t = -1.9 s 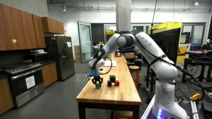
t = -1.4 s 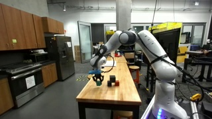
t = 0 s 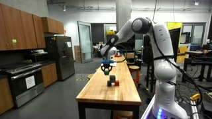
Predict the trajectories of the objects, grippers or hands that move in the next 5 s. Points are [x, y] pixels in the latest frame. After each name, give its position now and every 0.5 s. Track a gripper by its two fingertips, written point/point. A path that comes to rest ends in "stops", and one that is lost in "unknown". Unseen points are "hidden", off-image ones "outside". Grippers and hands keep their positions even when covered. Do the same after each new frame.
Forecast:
green cube: [106, 73] [109, 73] [112, 75] stops
gripper: [109, 74]/[105, 74] [112, 75]/[108, 75] [115, 76]/[111, 76] [116, 76]/[112, 76] [116, 75]/[112, 76] [115, 75]/[112, 75] [115, 76]/[111, 76] [115, 75]/[111, 76] [116, 74]/[109, 75] [117, 74]/[110, 74] [118, 74]/[111, 73]

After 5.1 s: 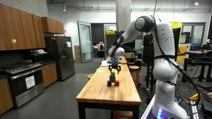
gripper: [118, 74]/[111, 73] [119, 77]/[113, 75] [119, 77]/[114, 75] [118, 77]/[114, 75] [118, 78]/[115, 76] [119, 79]/[117, 77] [119, 79]/[117, 77] [119, 79]/[116, 76] [121, 79]/[119, 76] [122, 81]/[120, 79] [121, 83]/[120, 81]

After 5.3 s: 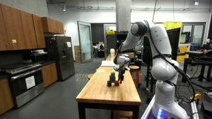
green cube: [113, 75] [113, 75] [113, 75] [113, 75] [113, 75] [114, 75] [117, 78] stops
large black cube: [113, 79] [113, 79] [113, 79] [113, 79] [113, 79] [113, 80] [116, 82] stops
red cube: [117, 83] [117, 83] [117, 83] [117, 84] [117, 84] [117, 81] [123, 78] [125, 77] stops
gripper: [121, 84]/[119, 81] [121, 84]/[119, 81] [120, 85]/[118, 82] [119, 85]/[118, 83] [119, 85]/[118, 83] [119, 81]/[117, 79] [114, 68]/[113, 65] [112, 65]/[110, 62] [116, 73]/[113, 70] [123, 78]/[119, 77] [116, 83]/[112, 80]

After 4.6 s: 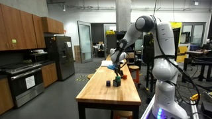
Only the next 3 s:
green cube: [118, 79] [118, 79] [118, 79] [118, 79] [116, 82] [113, 85] [111, 87]
gripper: [122, 79]/[118, 77] [113, 84]/[109, 81] [110, 80]/[105, 76] [118, 71]/[115, 67] [122, 79]/[118, 77] [115, 84]/[109, 82] [110, 80]/[104, 77]

